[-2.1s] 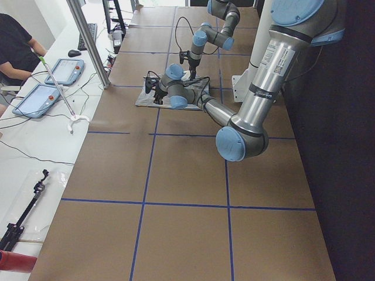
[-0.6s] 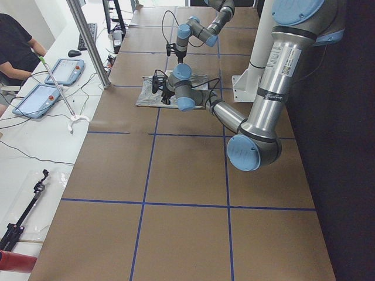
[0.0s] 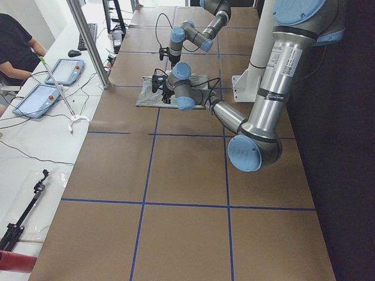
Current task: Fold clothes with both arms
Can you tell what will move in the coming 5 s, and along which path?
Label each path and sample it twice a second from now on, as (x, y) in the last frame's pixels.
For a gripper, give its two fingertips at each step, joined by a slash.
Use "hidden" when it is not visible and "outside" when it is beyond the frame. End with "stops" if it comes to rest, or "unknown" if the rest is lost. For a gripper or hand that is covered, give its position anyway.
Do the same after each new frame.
robot's right gripper: (175, 76)/(174, 67) (168, 84)/(168, 75) (166, 84)/(167, 80) (167, 84)/(167, 81) (165, 81)/(165, 81) (167, 78)/(167, 78) (168, 79)/(168, 75) (168, 77)/(169, 72) (164, 75)/(165, 67) (157, 79)/(158, 70) (152, 78)/(153, 69)

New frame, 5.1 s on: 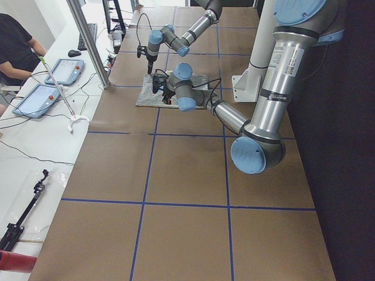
robot's left gripper: (164, 101)/(164, 96) (163, 102)/(163, 96) (163, 102)/(163, 96) (163, 101)/(163, 96) (163, 101)/(163, 96) (163, 99)/(163, 94) (164, 98)/(164, 93) (164, 98)/(164, 93) (164, 98)/(164, 93) (177, 96)/(176, 90) (199, 102)/(197, 96)
robot's right gripper: (151, 76)/(152, 67) (152, 68)/(152, 59) (171, 68)/(174, 62) (192, 75)/(196, 71) (200, 79)/(205, 75) (202, 80)/(206, 76) (205, 79)/(205, 79) (204, 77)/(204, 77) (205, 75)/(205, 75) (208, 74)/(208, 73) (208, 73)/(208, 73)

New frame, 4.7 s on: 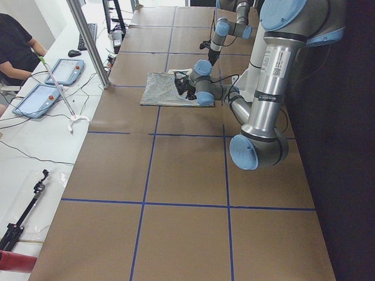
robot's left gripper: (186, 98)/(184, 92) (204, 104)/(201, 98) (210, 107)/(207, 102) (213, 107)/(210, 102) (212, 104)/(212, 103) (217, 92)/(217, 91) (219, 77)/(219, 77) (200, 77)/(200, 77) (186, 82)/(186, 82) (164, 93)/(164, 93) (151, 105)/(150, 98)
robot's right gripper: (208, 73)/(208, 73) (208, 73)/(208, 73) (208, 73)/(209, 73) (208, 73)/(209, 73) (208, 73)/(208, 73) (211, 68)/(211, 68) (212, 57)/(213, 57) (194, 56)/(195, 56) (179, 63)/(179, 63) (163, 71)/(163, 71) (149, 68)/(154, 66)

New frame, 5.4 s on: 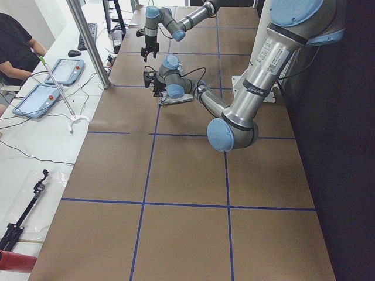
robot's left gripper: (155, 98)/(154, 92) (165, 83)/(165, 83) (168, 84)/(168, 84) (159, 87)/(159, 87) (147, 84)/(147, 84) (161, 83)/(161, 83) (172, 89)/(172, 89) (162, 92)/(162, 92) (145, 95)/(145, 95) (132, 100)/(132, 100) (112, 134)/(112, 134)
robot's right gripper: (147, 64)/(155, 60) (152, 58)/(160, 54) (153, 57)/(160, 54) (153, 57)/(160, 54) (153, 57)/(161, 54) (153, 57)/(161, 54) (154, 57)/(161, 54) (154, 58)/(162, 54) (155, 59)/(163, 55) (151, 52)/(159, 49) (152, 27)/(156, 24)

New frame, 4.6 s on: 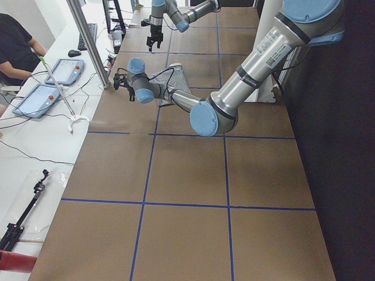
robot's left gripper: (130, 102)/(130, 102) (110, 138)/(110, 138) (100, 168)/(101, 167) (124, 185)/(127, 177) (131, 191)/(139, 171) (156, 201)/(162, 180) (166, 203)/(170, 182) (165, 196)/(169, 175) (162, 189)/(167, 168) (163, 186)/(168, 166) (161, 184)/(167, 164)
robot's right gripper: (151, 50)/(158, 47) (153, 25)/(157, 22) (168, 11)/(169, 7) (177, 8)/(178, 4) (181, 7)/(181, 3) (180, 8)/(180, 4) (182, 9)/(182, 5) (182, 10)/(182, 6) (180, 8)/(180, 4) (182, 7)/(182, 2) (185, 9)/(185, 4)

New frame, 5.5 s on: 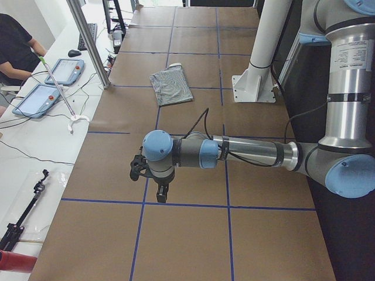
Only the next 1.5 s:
robot's left gripper: (164, 197)/(168, 176) (165, 201)/(168, 180) (162, 205)/(165, 183) (162, 205)/(165, 183)

